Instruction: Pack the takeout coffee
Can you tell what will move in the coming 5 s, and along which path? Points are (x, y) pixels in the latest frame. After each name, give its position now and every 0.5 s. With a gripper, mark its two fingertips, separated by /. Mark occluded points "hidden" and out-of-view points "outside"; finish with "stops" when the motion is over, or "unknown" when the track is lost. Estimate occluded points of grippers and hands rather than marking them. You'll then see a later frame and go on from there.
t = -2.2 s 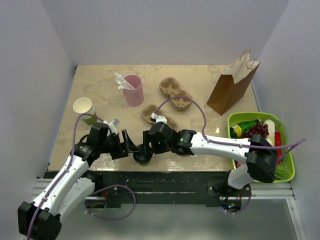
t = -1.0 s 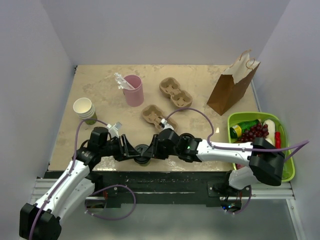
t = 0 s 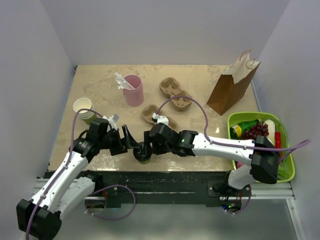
green coffee cup with black lid: (142, 153) (143, 152) (143, 151) (145, 146) (145, 145) (144, 146) stops
robot's left gripper: (127, 151)/(139, 146) (130, 150)/(138, 147) (132, 151)/(137, 149) (124, 151)/(137, 146) (130, 141)/(142, 136) (133, 141)/(142, 138) (136, 144)/(142, 141) (133, 145)/(139, 142) (130, 149)/(137, 145) (127, 147)/(140, 141) (130, 147)/(140, 143)
robot's right gripper: (144, 151)/(157, 149) (146, 152)/(154, 152) (148, 146)/(152, 146) (141, 132)/(153, 129) (149, 137)/(161, 138) (144, 142)/(153, 145) (145, 145)/(152, 148) (145, 146)/(150, 148) (141, 138)/(145, 139) (141, 136)/(153, 135) (142, 138)/(151, 138)

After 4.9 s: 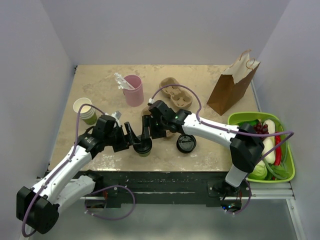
green coffee cup with black lid: (143, 146) (142, 147) (143, 149) (145, 154) (139, 160) (139, 160) (139, 160) (139, 160) (142, 160) (143, 159) (143, 157)
robot's left gripper: (129, 147)/(140, 142) (132, 148)/(141, 145) (134, 148)/(142, 144) (135, 148)/(143, 145) (133, 148)/(143, 144) (127, 146)/(141, 141) (124, 150)/(137, 145) (132, 159)/(142, 155) (135, 159)/(142, 155) (135, 157)/(142, 154) (136, 156)/(141, 154)
robot's right gripper: (142, 138)/(152, 138) (143, 142)/(150, 142) (145, 142)/(148, 142) (149, 148)/(153, 149) (149, 147)/(158, 149) (140, 152)/(152, 150) (140, 152)/(154, 149) (138, 155)/(151, 152) (137, 155)/(150, 154) (143, 153)/(157, 152) (146, 157)/(153, 158)

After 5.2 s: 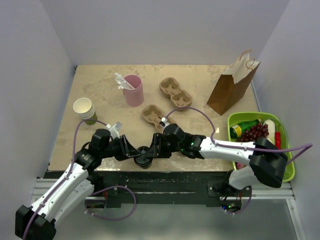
green coffee cup with black lid: (143, 157) (141, 153) (131, 146) (128, 143) stops
black round lid: (186, 143) (186, 143) (186, 143) (186, 143) (186, 143) (186, 143) (186, 143) (182, 151) (177, 160) stops
brown paper bag: (233, 85) (233, 85) (233, 85) (233, 85) (233, 85) (232, 85) (227, 89) (210, 105) (200, 121) (199, 124) (199, 124)
robot's left gripper: (137, 155)/(140, 154) (132, 150)/(140, 146) (119, 141)/(133, 134) (108, 136)/(124, 128) (109, 137)/(125, 132) (114, 142)/(129, 137) (115, 143)/(130, 138) (116, 144)/(131, 140) (116, 145)/(131, 140) (116, 145)/(131, 140) (112, 144)/(128, 140)
robot's right gripper: (146, 156)/(152, 157) (144, 151)/(150, 152) (136, 143)/(143, 144) (128, 134)/(142, 135) (187, 78)/(206, 85) (221, 60)/(238, 67) (225, 77)/(226, 77) (219, 101)/(220, 101) (208, 116)/(214, 116) (202, 98)/(220, 95) (149, 120)/(163, 108)

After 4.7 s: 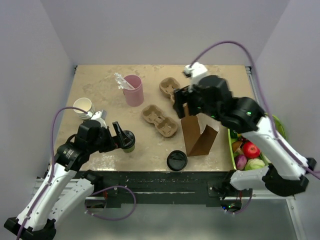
brown pulp cup carrier: (159, 121) (159, 122) (159, 121) (159, 118) (161, 118) (161, 118) (162, 117) (163, 117) (176, 97) (197, 79) (221, 76)
robot's left gripper: (115, 144)/(130, 140) (111, 145)/(126, 140) (110, 146)/(125, 142) (110, 147)/(125, 142) (110, 147)/(126, 142) (110, 147)/(126, 142) (111, 147)/(127, 143) (111, 147)/(127, 143) (111, 146)/(127, 142) (122, 129)/(135, 127) (182, 115)/(199, 121)
robot's right gripper: (173, 106)/(191, 97) (151, 130)/(161, 119) (157, 137)/(163, 131) (158, 130)/(161, 128) (168, 122)/(175, 121) (162, 119)/(173, 118) (158, 115)/(168, 119) (159, 116)/(165, 119) (149, 107)/(157, 106) (177, 79)/(187, 76) (218, 78)/(228, 80)

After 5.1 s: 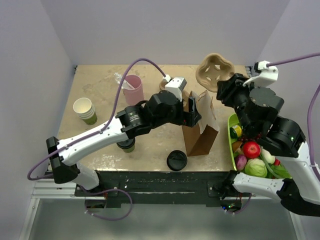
brown paper bag: (199, 124) (199, 124) (185, 118) (165, 102) (162, 108) (161, 115) (162, 118) (163, 122) (166, 129) (168, 131) (165, 123)
brown pulp cup carrier: (225, 76) (227, 80) (201, 90) (182, 101) (163, 110) (160, 115) (162, 114) (167, 112) (171, 104) (173, 99) (171, 115)
robot's left gripper: (183, 112)/(200, 117) (187, 112)/(198, 114) (179, 104)/(179, 104) (165, 90)/(165, 90) (160, 98)/(160, 98) (159, 105)/(159, 105) (157, 108)/(157, 108) (157, 112)/(157, 112) (160, 118)/(160, 118) (161, 120)/(161, 120) (155, 115)/(155, 115)
robot's right gripper: (220, 81)/(230, 83) (220, 83)/(229, 84) (197, 94)/(205, 92) (181, 104)/(186, 96) (162, 112)/(164, 103) (162, 119)/(162, 109) (164, 119)/(166, 112) (168, 113)/(172, 106) (172, 107)/(177, 102) (176, 101)/(181, 100) (173, 118)/(178, 111)

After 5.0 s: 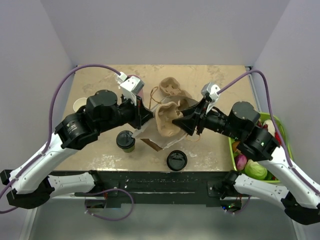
brown paper bag: (165, 122) (161, 120) (158, 119) (166, 120) (163, 121) (168, 124) (171, 124) (172, 127) (170, 127) (169, 125) (169, 124)
brown pulp cup carrier: (171, 117) (167, 122) (164, 124) (167, 124) (167, 124) (169, 125) (169, 126) (170, 128) (169, 128) (169, 124) (169, 121)
robot's left gripper: (155, 114)/(155, 114) (156, 113)/(156, 113) (157, 111)/(157, 111) (163, 110)/(163, 110) (161, 111)/(161, 111) (162, 111)/(162, 111) (165, 114)/(165, 114) (166, 115)/(166, 115) (165, 116)/(165, 116) (162, 111)/(162, 111) (161, 111)/(161, 111)
robot's right gripper: (173, 119)/(178, 112) (171, 122)/(175, 113) (166, 124)/(171, 116) (172, 123)/(178, 118) (175, 127)/(183, 120) (168, 122)/(184, 112) (159, 128)/(168, 123) (161, 130)/(174, 124) (166, 122)/(179, 116) (166, 128)/(177, 117) (177, 134)/(187, 126)

